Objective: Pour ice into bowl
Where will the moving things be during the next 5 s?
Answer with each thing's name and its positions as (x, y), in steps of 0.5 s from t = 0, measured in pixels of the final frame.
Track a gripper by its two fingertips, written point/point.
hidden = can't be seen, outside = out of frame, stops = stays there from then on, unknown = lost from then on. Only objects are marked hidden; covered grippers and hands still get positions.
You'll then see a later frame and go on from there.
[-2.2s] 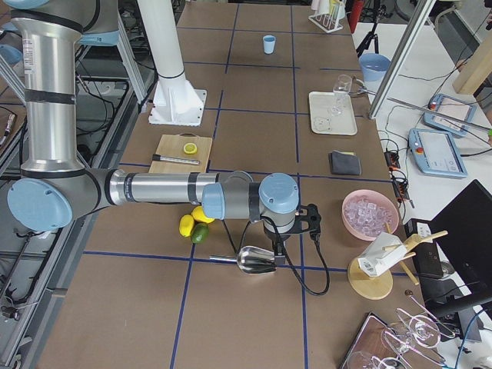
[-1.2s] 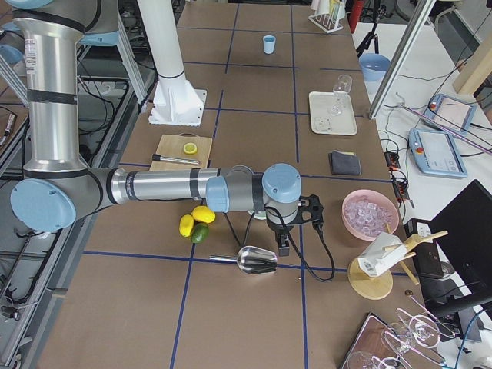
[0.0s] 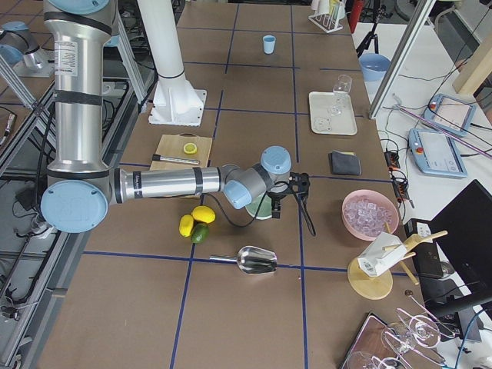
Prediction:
light green bowl: (261, 205) (261, 205) (262, 201) (266, 182) (270, 164) (279, 122) (276, 107) (272, 92) (269, 80) (266, 83) (264, 85)
robot's left gripper: outside/(283, 1) outside/(276, 1) outside/(276, 3) outside/(275, 6) (273, 9)/(272, 17) (264, 15)/(264, 23) (261, 32)/(262, 39) (265, 36)/(266, 44) (266, 39)/(267, 48) (267, 42)/(268, 51) (271, 40)/(272, 49)
robot's right gripper: (277, 192)/(276, 214) (265, 198)/(263, 220) (262, 207)/(260, 222) (259, 212)/(259, 213) (265, 177)/(265, 178) (272, 125)/(272, 126) (265, 93)/(265, 93) (268, 88)/(268, 89) (265, 89)/(265, 89) (262, 87)/(261, 91) (265, 80)/(262, 91)

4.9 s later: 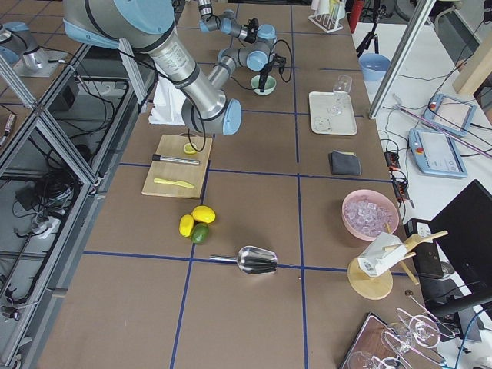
robot's left gripper: (270, 40)/(271, 49) (274, 44)/(275, 50) (277, 41)/(277, 48) (279, 44)/(278, 52) (276, 43)/(274, 53) (272, 40)/(269, 53) (272, 38)/(270, 51) (272, 43)/(270, 53) stops
robot's right gripper: (264, 82)/(261, 92) (274, 80)/(271, 93) (270, 98)/(267, 112) (266, 108)/(264, 123) (265, 107)/(263, 122) (265, 105)/(263, 120) stops

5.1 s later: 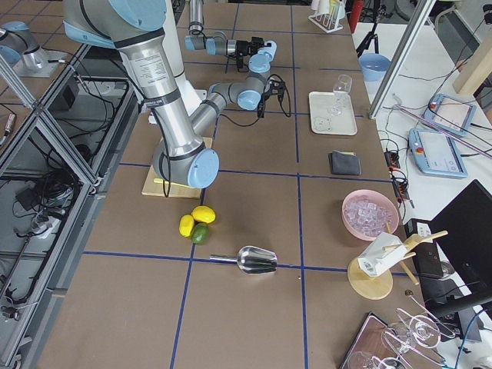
light blue cup: (267, 51) (267, 48) (267, 46) (266, 47) (266, 48) (265, 49) (266, 44) (266, 37) (266, 29) (267, 23) (270, 22)
robot's left gripper: (272, 45)/(270, 53) (272, 43)/(271, 50) (272, 41)/(271, 47) (272, 38)/(271, 45) (271, 42)/(270, 50) (271, 43)/(268, 52) (273, 40)/(267, 51) (274, 27)/(268, 38) (272, 21)/(267, 30) (271, 22)/(269, 29) (276, 17)/(276, 24)
robot's right gripper: (264, 101)/(262, 117) (264, 100)/(262, 116) (264, 99)/(261, 114) (263, 98)/(261, 114) (263, 98)/(260, 113) (262, 96)/(260, 112) (261, 94)/(259, 110) (258, 90)/(255, 105) (256, 87)/(254, 103) (255, 86)/(252, 102) (257, 83)/(254, 98)

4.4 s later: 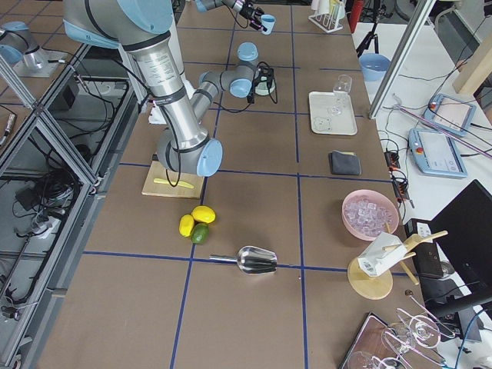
light green bowl: (264, 85) (264, 85) (264, 85) (264, 84) (264, 83) (265, 80) (268, 77) (270, 75) (270, 75) (269, 78) (268, 83)
light blue cup: (267, 24) (269, 23) (272, 21) (274, 20) (273, 24) hidden hidden hidden hidden hidden (264, 42)
robot's left gripper: (271, 23)/(268, 30) (275, 18)/(274, 24) (277, 17)/(278, 24) (277, 18)/(278, 25) (277, 20)/(277, 27) (274, 30)/(274, 36) (270, 38)/(270, 45) (270, 38)/(270, 45) (269, 35)/(269, 45) (269, 33)/(269, 42) (270, 24)/(270, 33)
robot's right gripper: (255, 87)/(252, 102) (255, 84)/(253, 100) (264, 78)/(262, 93) (266, 83)/(263, 95) (263, 89)/(262, 96) (264, 89)/(264, 89) (269, 83)/(269, 83) (269, 84)/(269, 84) (268, 84)/(268, 85) (269, 87)/(269, 88) (267, 93)/(267, 94)

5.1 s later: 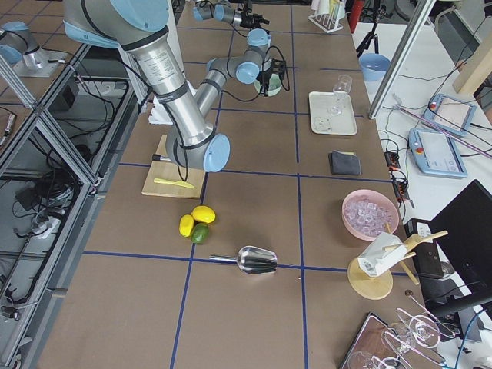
light green bowl: (268, 84) (268, 102) (268, 123) (269, 149) (271, 175) (267, 186) (263, 196) (260, 205) stops
robot's left gripper: (270, 23)/(270, 32) (279, 10)/(278, 21) (290, 2)/(289, 16) outside/(301, 6) outside outside outside outside outside outside outside
robot's right gripper: (267, 95)/(266, 95) (265, 112)/(265, 112) (269, 134)/(269, 135) (271, 167)/(271, 168) (274, 196)/(274, 197) (265, 212)/(265, 213) (259, 203)/(261, 216) (262, 210)/(268, 231) (263, 215)/(271, 238) (263, 217)/(269, 242) (262, 216)/(264, 243)

